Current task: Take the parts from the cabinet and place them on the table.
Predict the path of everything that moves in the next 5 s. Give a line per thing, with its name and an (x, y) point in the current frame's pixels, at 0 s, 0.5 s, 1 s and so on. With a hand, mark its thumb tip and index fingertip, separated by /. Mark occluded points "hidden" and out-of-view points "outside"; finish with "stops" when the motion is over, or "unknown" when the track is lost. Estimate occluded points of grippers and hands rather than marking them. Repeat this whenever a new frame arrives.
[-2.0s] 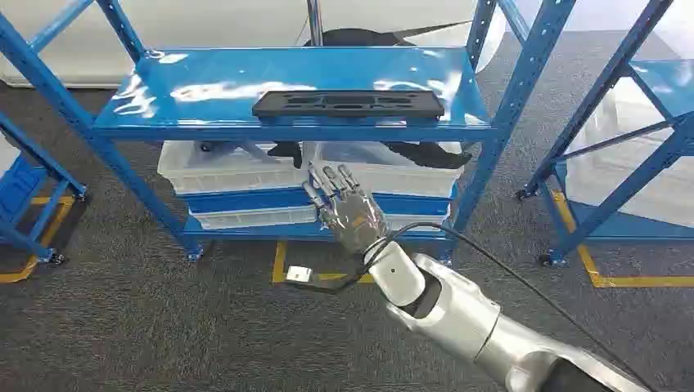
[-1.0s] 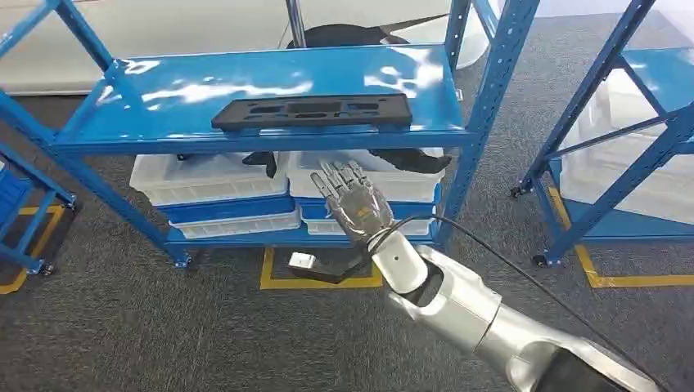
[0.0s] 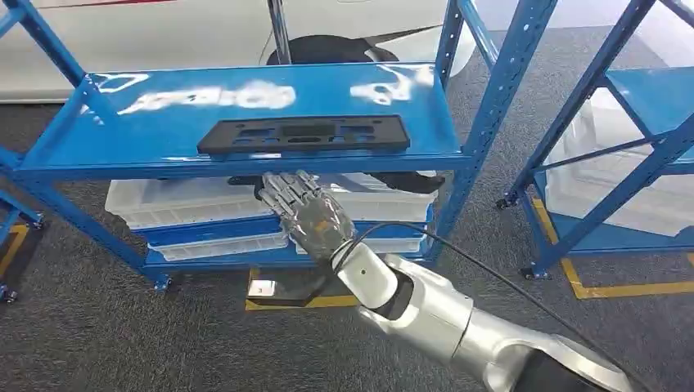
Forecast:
black license plate holder: (306, 134) (323, 142) (312, 151) (313, 164) (315, 179) (305, 197) (295, 215) (299, 236) (308, 252) (317, 249) (321, 248)
right robot hand: (283, 227)/(259, 192) (265, 234)/(240, 201) (289, 218)/(270, 184) (305, 213)/(289, 180) (312, 215)/(298, 184) (296, 230)/(280, 200) (280, 244)/(262, 217) (274, 255)/(255, 230) (275, 264)/(257, 242) (285, 269)/(273, 248) (289, 267)/(277, 247)

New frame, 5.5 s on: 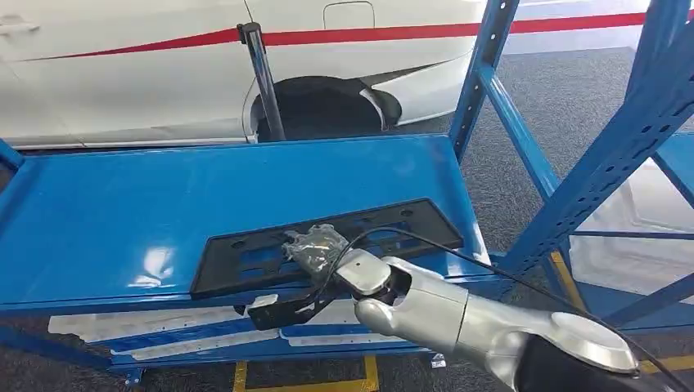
black license plate holder: (325, 247) (332, 245) (349, 234) (350, 234) (349, 237) (350, 242) stops
right robot hand: (294, 265)/(282, 246) (299, 263)/(286, 241) (306, 256)/(297, 227) (306, 254)/(296, 226) (303, 258)/(294, 233) (305, 263)/(295, 240) (306, 268)/(297, 246) (309, 269)/(299, 247) (310, 267)/(300, 246) (310, 267)/(299, 246) (308, 263)/(295, 238)

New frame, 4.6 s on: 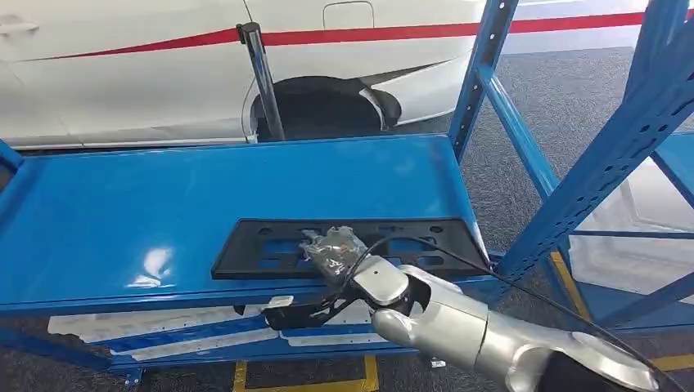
black license plate holder: (351, 248) (350, 246) (351, 244) (353, 242) (354, 241) (356, 241) (358, 241) (360, 241) (361, 241) (345, 234) (319, 230)
right robot hand: (310, 267)/(299, 246) (308, 262)/(295, 237) (313, 257)/(301, 231) (322, 253)/(311, 227) (330, 255)/(322, 230) (335, 258)/(327, 235) (338, 258)/(330, 237) (337, 257)/(330, 236) (337, 256)/(330, 234) (325, 261)/(317, 234) (305, 275)/(295, 240)

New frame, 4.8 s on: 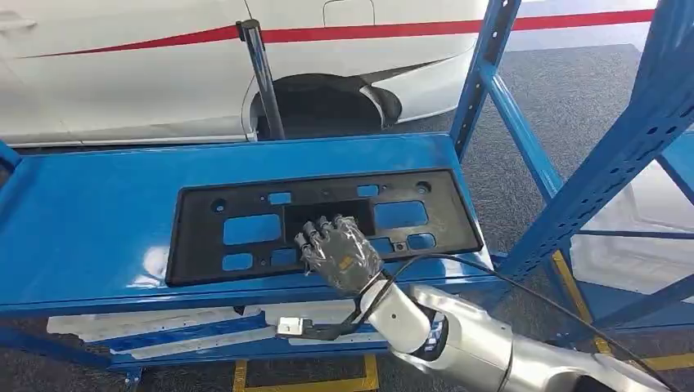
black license plate holder: (322, 226) (314, 235) (317, 233) (316, 235) (316, 237) (314, 235) (333, 206) (348, 194) (356, 191) (351, 202) (350, 206)
right robot hand: (307, 272)/(298, 237) (301, 280)/(291, 245) (305, 278)/(294, 243) (305, 279)/(294, 244) (305, 279)/(294, 245) (305, 275)/(295, 240) (325, 246)/(317, 213) (336, 234)/(329, 201) (340, 232)/(332, 198) (331, 245)/(324, 212) (333, 249)/(325, 214)

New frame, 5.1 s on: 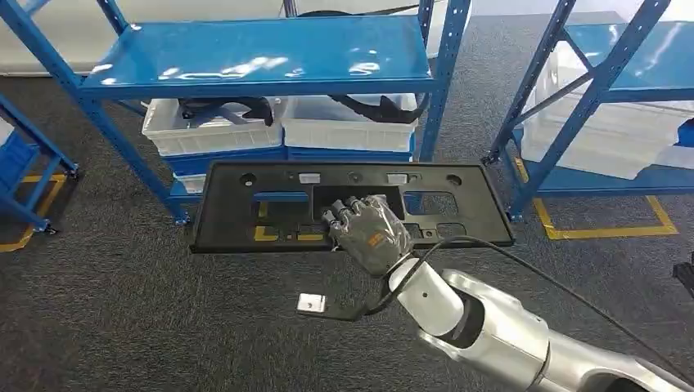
black license plate holder: (350, 207) (344, 214) (352, 218) (354, 213) (367, 210) (373, 206) (377, 206) (388, 205) (428, 211) (418, 197) (372, 206)
right robot hand: (333, 250)/(325, 214) (330, 256)/(321, 221) (335, 260)/(327, 225) (339, 255)/(332, 220) (348, 251)/(342, 218) (353, 248)/(347, 215) (357, 249)/(351, 217) (364, 241)/(360, 210) (398, 238)/(396, 210) (393, 231)/(387, 200) (352, 246)/(346, 212)
standing person's hand: outside outside outside outside outside (60, 137)/(62, 133) (126, 109)/(129, 106) (188, 84)/(191, 82) (242, 75)/(245, 75) (296, 75)/(300, 71) (372, 86)/(378, 83)

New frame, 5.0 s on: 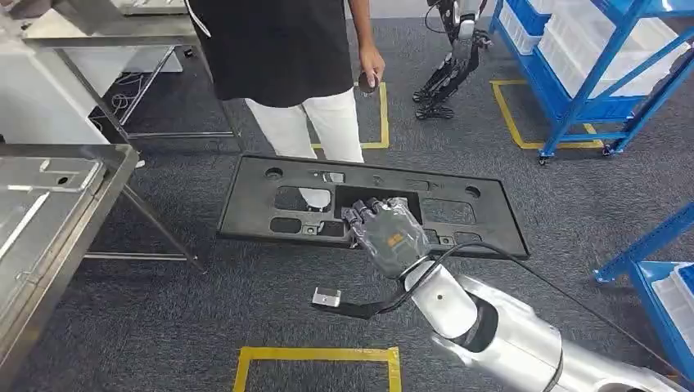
black license plate holder: (372, 206) (350, 212) (336, 224) (319, 223) (335, 223) (347, 220) (366, 209) (372, 208) (375, 210) stops
right robot hand: (352, 246)/(346, 212) (334, 255)/(326, 220) (319, 265)/(312, 231) (303, 267)/(296, 232) (315, 267)/(310, 233) (326, 263)/(320, 229) (342, 251)/(337, 218) (349, 247)/(344, 215) (350, 248)/(346, 217) stops
standing person's hand: (372, 86)/(378, 83) (423, 103)/(432, 103) (495, 138)/(506, 139) (545, 170)/(559, 177) (619, 205)/(634, 213) (661, 234)/(678, 243) outside outside outside outside outside
seated person's left hand: outside outside (26, 74)/(22, 79) (103, 53)/(97, 60) (177, 36)/(171, 42) (248, 22)/(242, 27) (317, 13)/(311, 17) (369, 10)/(363, 14) (408, 12)/(402, 17) (432, 12)/(426, 18) (434, 10)/(429, 16)
seated person's right hand: outside outside (108, 73)/(115, 82) (185, 69)/(195, 73) (243, 57)/(250, 61) (308, 47)/(313, 52) (348, 42)/(352, 48) outside outside (448, 13)/(453, 22) (441, 8)/(444, 15)

